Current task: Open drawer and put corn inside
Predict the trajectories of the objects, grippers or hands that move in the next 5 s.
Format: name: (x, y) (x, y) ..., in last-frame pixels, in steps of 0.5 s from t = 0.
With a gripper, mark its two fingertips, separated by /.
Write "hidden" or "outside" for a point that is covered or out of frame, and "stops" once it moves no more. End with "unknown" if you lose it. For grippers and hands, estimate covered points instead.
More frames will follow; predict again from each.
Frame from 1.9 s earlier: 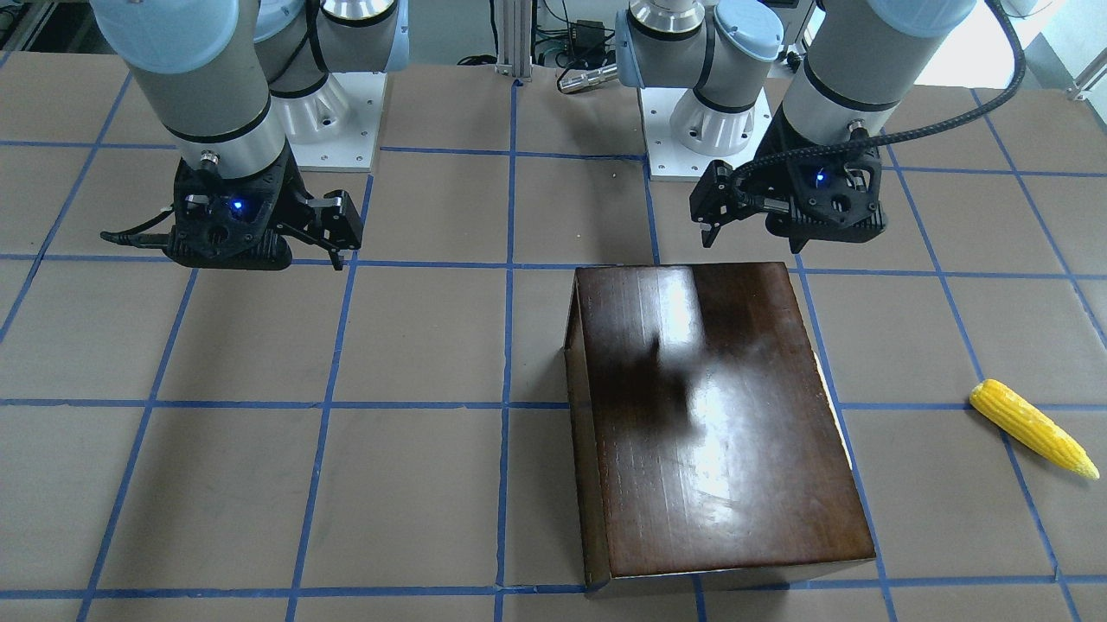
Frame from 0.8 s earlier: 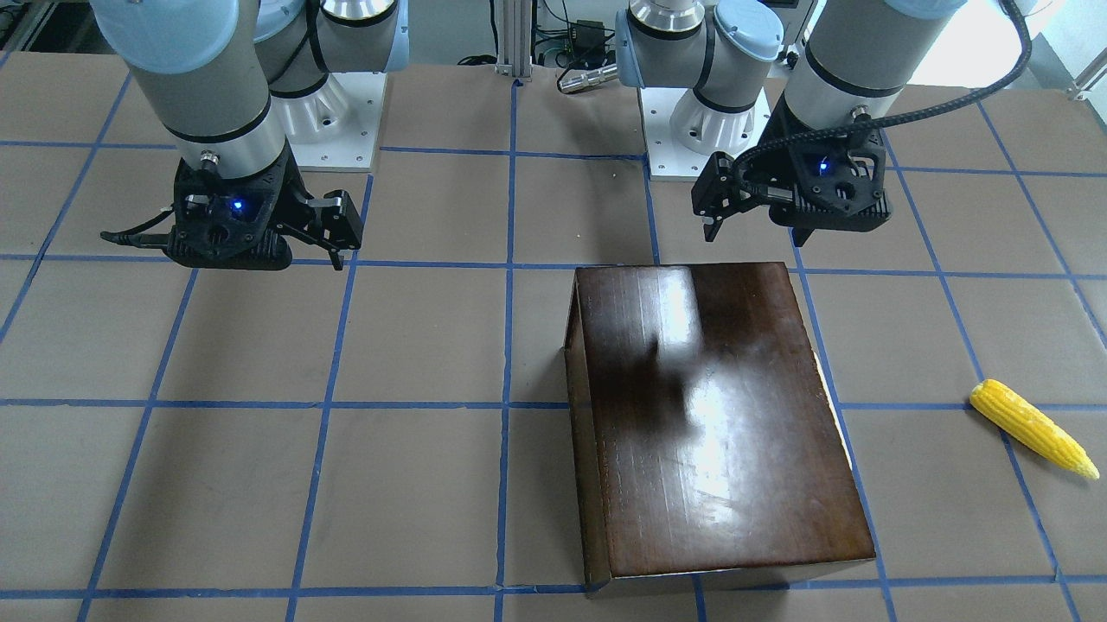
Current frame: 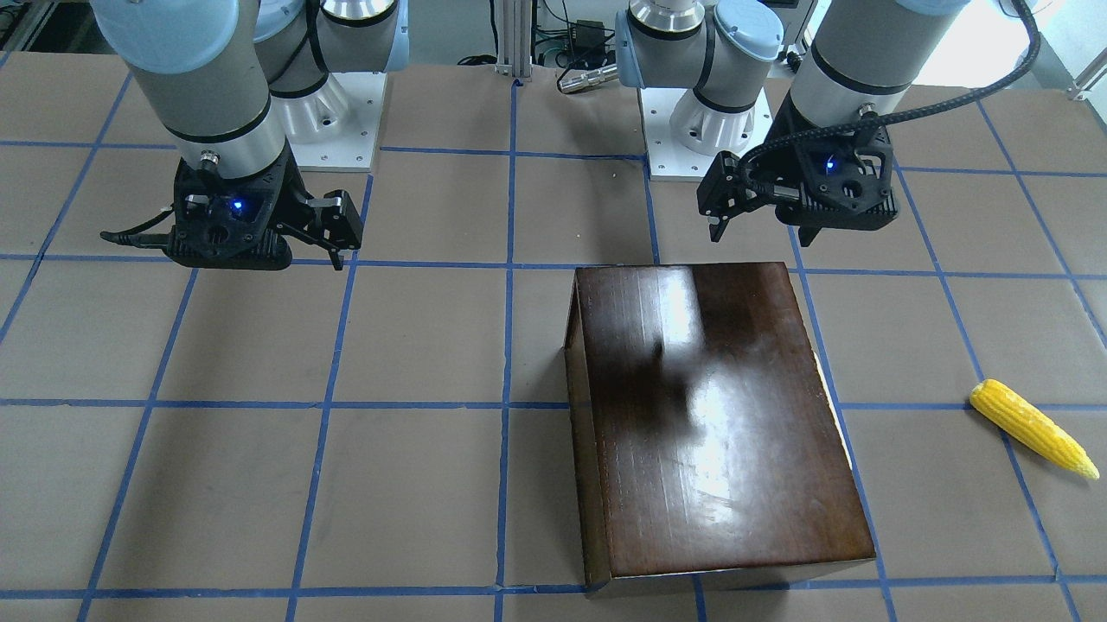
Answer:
robot's left gripper: (796, 242)/(715, 237) (808, 246)/(726, 241) (874, 250)/(793, 251) (958, 295)/(884, 286) (965, 363)/(906, 349) (925, 403)/(879, 389) (896, 421)/(855, 407) (874, 431)/(836, 416) (853, 433)/(818, 417) (844, 431)/(809, 416) (845, 433)/(808, 417)

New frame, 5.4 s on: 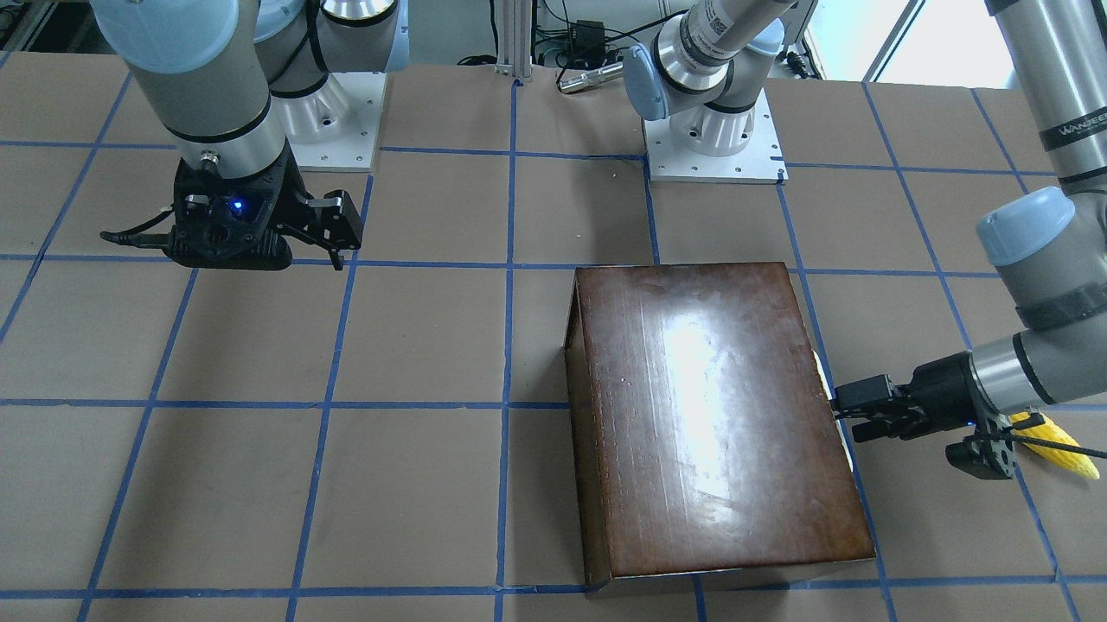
light wooden drawer with dark front: (747, 416) (757, 416) (770, 416) (784, 415) (798, 415) (814, 413) (830, 411) (846, 408) stops
robot's left gripper: (849, 435)/(811, 418) (862, 430)/(821, 414) (871, 431)/(829, 415) (894, 430)/(848, 412) (920, 428)/(873, 410) (939, 427)/(890, 407) (959, 420)/(909, 398) (977, 418)/(925, 394) (1012, 403)/(959, 383) (1096, 386)/(1038, 379) outside/(1063, 397)

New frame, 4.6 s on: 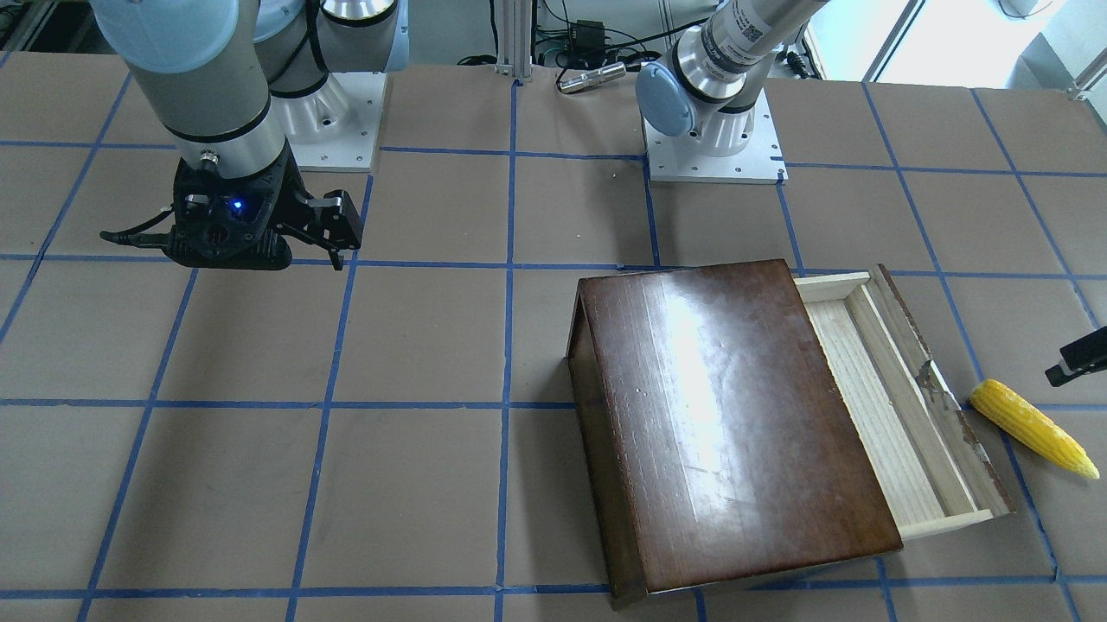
yellow corn cob: (1033, 427) (1033, 427) (1033, 427) (1033, 427) (1033, 427) (1050, 414) (1071, 399) (1089, 368) (1086, 326) (1021, 355) (956, 383)
robot's left gripper: outside/(1050, 382) (1105, 381)/(1060, 401) (1071, 387)/(1035, 415) (1052, 394)/(1016, 424) (1040, 401)/(1006, 431) (1026, 410)/(1005, 429) (1047, 402)/(1029, 415) (1105, 362)/(1085, 370) outside/(1094, 327) (1032, 329)/(1011, 329) (942, 360)/(923, 359)

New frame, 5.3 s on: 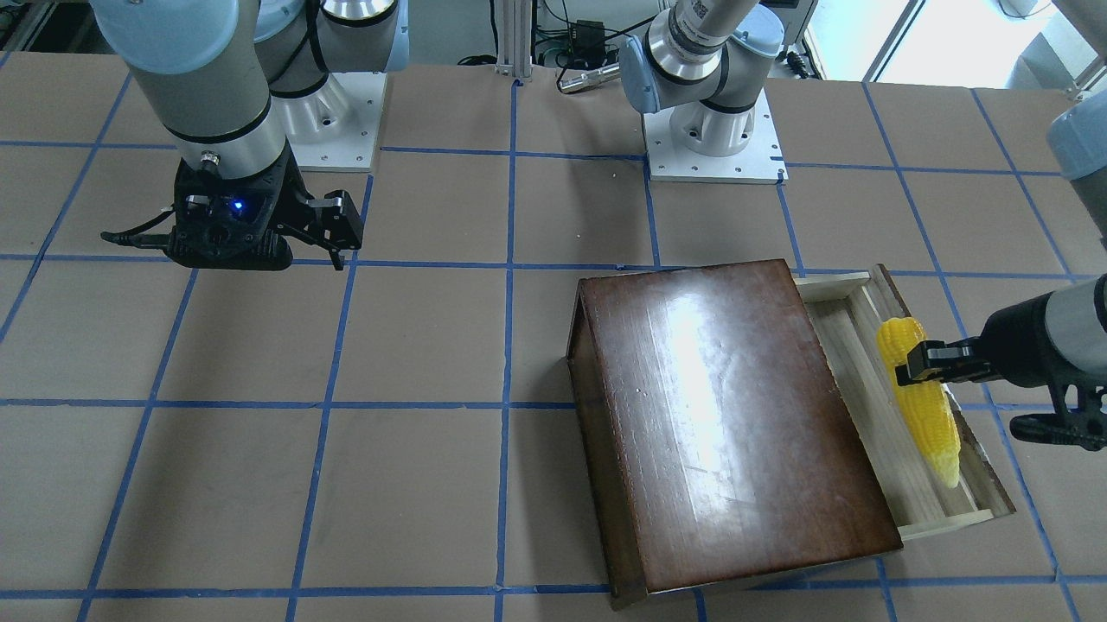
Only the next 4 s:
yellow corn cob: (920, 399) (899, 409) (877, 420) (867, 425) stops
robot's left gripper: (916, 378)/(898, 377) (891, 397)/(874, 397) (880, 405)/(856, 403) (916, 399)/(854, 395) (950, 381)/(877, 373) (878, 357)/(792, 345) (795, 309)/(713, 300) (785, 273)/(704, 263) (792, 261)/(711, 251)

